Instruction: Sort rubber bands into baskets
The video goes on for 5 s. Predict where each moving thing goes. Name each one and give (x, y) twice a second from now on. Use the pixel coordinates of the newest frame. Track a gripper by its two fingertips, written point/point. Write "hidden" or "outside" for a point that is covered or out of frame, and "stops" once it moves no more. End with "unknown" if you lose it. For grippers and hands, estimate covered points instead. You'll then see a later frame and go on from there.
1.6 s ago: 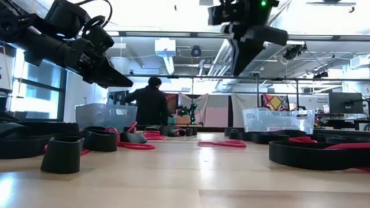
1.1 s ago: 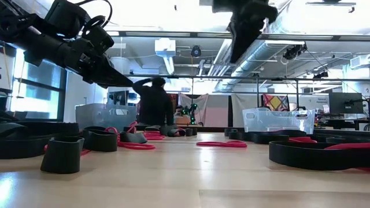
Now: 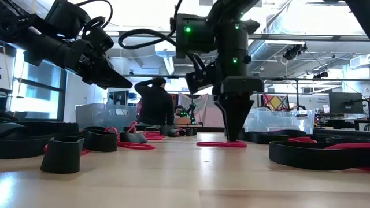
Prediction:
thin red rubber band: (221, 144) (221, 125) (220, 107) (238, 100) (260, 95) (282, 91) (281, 98) (280, 105) (279, 108) (278, 115) (281, 124)
robot's right gripper: (232, 142)/(231, 141) (231, 145)/(231, 145) (228, 88)/(228, 88) (250, 52)/(250, 52) (262, 47)/(262, 47) (280, 65)/(280, 65) (275, 81)/(275, 81) (276, 87)/(276, 87) (278, 88)/(278, 88) (268, 99)/(268, 99) (280, 114)/(283, 113)

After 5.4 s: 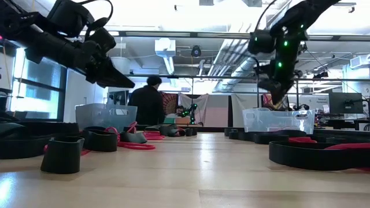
thin red rubber band: (132, 129) (132, 129) (132, 129) (132, 129) (133, 126) (136, 119) (144, 109) (172, 91) (186, 81) (190, 78) (194, 85)
robot's left gripper: (135, 85)/(135, 85) (134, 87)/(134, 87) (133, 111)/(133, 111) (137, 114)/(132, 118) (136, 123)/(129, 127) (132, 122)/(132, 122) (150, 92)/(150, 92) (178, 68)/(178, 68) (190, 55)/(190, 55) (191, 51)/(192, 51) (189, 62)/(190, 60)
robot's right gripper: (274, 105)/(276, 104) (235, 73)/(235, 73) (227, 66)/(227, 66) (229, 62)/(229, 62) (230, 64)/(230, 64) (231, 64)/(231, 64) (230, 66)/(230, 66) (221, 69)/(221, 70) (181, 60)/(189, 66) (182, 68)/(183, 69) (186, 76)/(186, 76)

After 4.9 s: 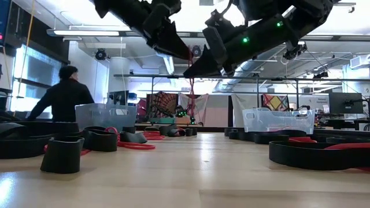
thin red rubber band: (191, 85) (206, 87) (246, 84) (267, 102) (275, 119) (276, 127) stops
thin red rubber band: (139, 135) (139, 135) (139, 135) (139, 135) (139, 135) (139, 135) (139, 135) (139, 135) (139, 135) (139, 135) (141, 127)
robot's left gripper: (191, 59)/(192, 57) (178, 59)/(179, 56) (170, 68)/(171, 67) (170, 68)/(171, 66) (171, 68)/(171, 66) (165, 76)/(164, 74) (154, 90)/(152, 90) (139, 111)/(138, 111) (139, 129)/(137, 131) (139, 137)/(136, 140) (136, 134)/(135, 134)
robot's right gripper: (185, 75)/(185, 75) (199, 69)/(199, 69) (244, 61)/(244, 61) (265, 83)/(265, 83) (269, 112)/(269, 112) (265, 115)/(270, 112) (249, 92)/(250, 92) (240, 77)/(240, 77) (238, 72)/(238, 72) (238, 72)/(238, 72) (234, 67)/(234, 67)

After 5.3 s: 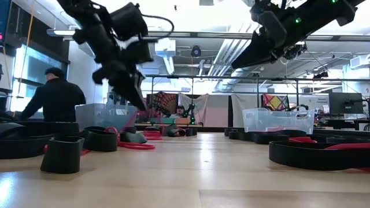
thin red rubber band: (143, 121) (158, 100) (171, 89) (179, 84) (205, 87) (236, 91) (261, 104) (270, 121) (275, 128) stops
robot's left gripper: (145, 109)/(145, 109) (159, 78)/(159, 78) (169, 65)/(169, 65) (172, 59)/(172, 59) (170, 65)/(170, 63) (170, 66)/(170, 63) (170, 67)/(170, 64) (170, 67)/(169, 64) (164, 76)/(163, 73) (156, 114)/(156, 115) (149, 129)/(149, 131)
robot's right gripper: (232, 65)/(232, 66) (202, 56)/(205, 59) (180, 56)/(184, 57) (179, 62)/(180, 62) (194, 62)/(194, 62) (243, 68)/(243, 68) (264, 85)/(264, 85) (272, 106)/(273, 105) (270, 93)/(271, 93) (254, 80)/(254, 80) (253, 75)/(253, 75)

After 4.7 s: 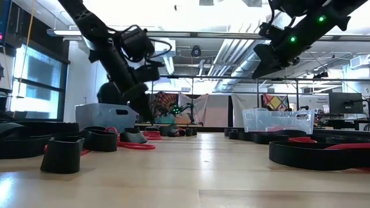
thin red rubber band: (151, 134) (151, 134) (151, 134) (151, 134) (151, 134) (153, 131) (157, 121) (167, 102) (175, 86) (184, 72) (185, 66)
robot's left gripper: (152, 120)/(153, 121) (151, 130)/(151, 132) (148, 132)/(148, 132) (148, 127)/(147, 127) (146, 132)/(145, 134) (144, 133)/(143, 133) (152, 103)/(152, 103) (162, 81)/(162, 81) (176, 62)/(176, 62) (187, 41)/(187, 41) (188, 34)/(188, 34)
robot's right gripper: (253, 77)/(253, 77) (253, 75)/(253, 75) (253, 75)/(253, 75) (253, 76)/(253, 76) (252, 76)/(252, 76) (252, 77)/(252, 77) (245, 76)/(245, 76) (228, 83)/(228, 84) (197, 70)/(200, 73) (193, 55)/(195, 59) (193, 51)/(193, 53)

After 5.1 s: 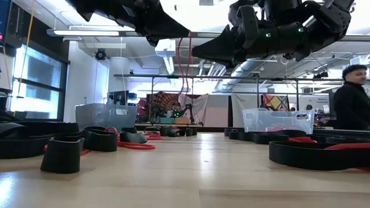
thin red rubber band: (185, 66) (184, 68) (187, 66) (192, 67) (213, 77) (253, 84) (262, 101) (271, 118) (276, 128) stops
robot's left gripper: (188, 34)/(188, 34) (187, 36)/(187, 36) (189, 29)/(189, 29) (189, 30)/(189, 28) (183, 51)/(184, 46) (180, 57)/(181, 53) (174, 71)/(175, 68) (161, 90)/(161, 89) (159, 94)/(159, 93) (156, 99)/(156, 98) (157, 106)/(157, 106)
robot's right gripper: (193, 51)/(193, 52) (194, 47)/(194, 52) (183, 37)/(185, 43) (184, 54)/(184, 54) (214, 52)/(214, 52) (257, 65)/(257, 65) (268, 94)/(268, 93) (266, 95)/(270, 94) (251, 97)/(251, 97) (246, 90)/(246, 90) (249, 81)/(249, 81)

